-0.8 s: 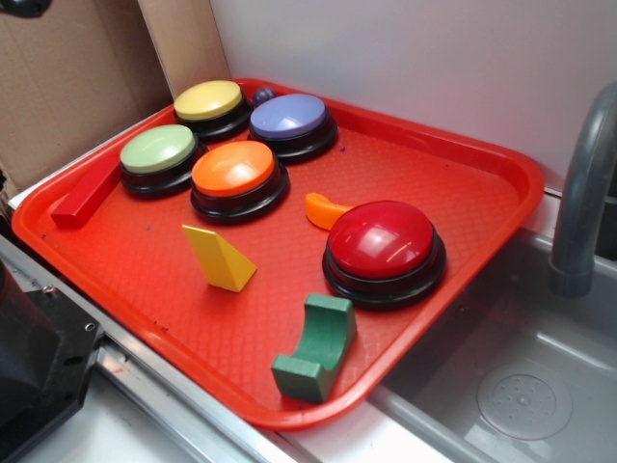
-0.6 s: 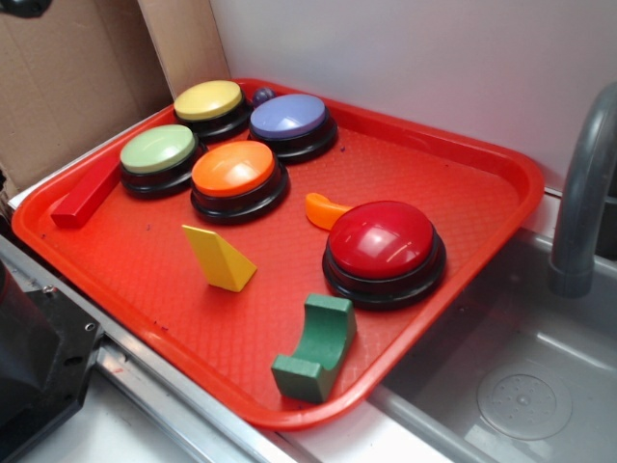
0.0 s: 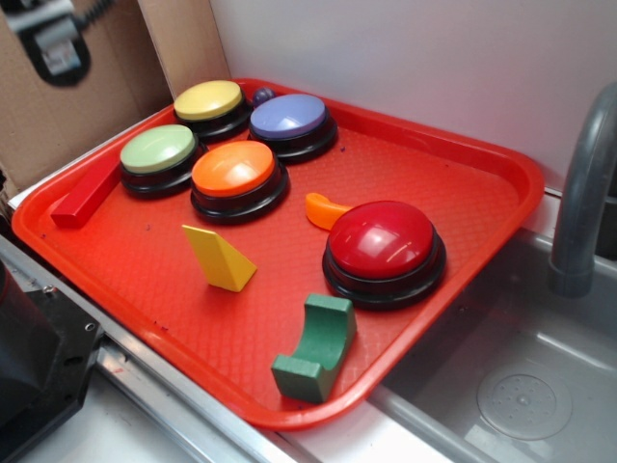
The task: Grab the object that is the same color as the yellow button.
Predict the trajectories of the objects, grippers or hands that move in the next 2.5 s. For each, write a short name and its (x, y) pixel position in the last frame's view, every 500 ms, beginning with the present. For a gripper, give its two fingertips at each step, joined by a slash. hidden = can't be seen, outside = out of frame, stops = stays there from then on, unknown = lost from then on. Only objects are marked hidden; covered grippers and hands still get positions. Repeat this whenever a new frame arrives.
yellow triangular block: (220, 259) (220, 259) (220, 259) (220, 259) (228, 254) (223, 238)
robot's right gripper: (62, 42)/(83, 78) (168, 98)/(141, 153) (233, 182)/(187, 238) (255, 231)/(212, 286) (254, 248)/(227, 283) (240, 238)/(222, 261)

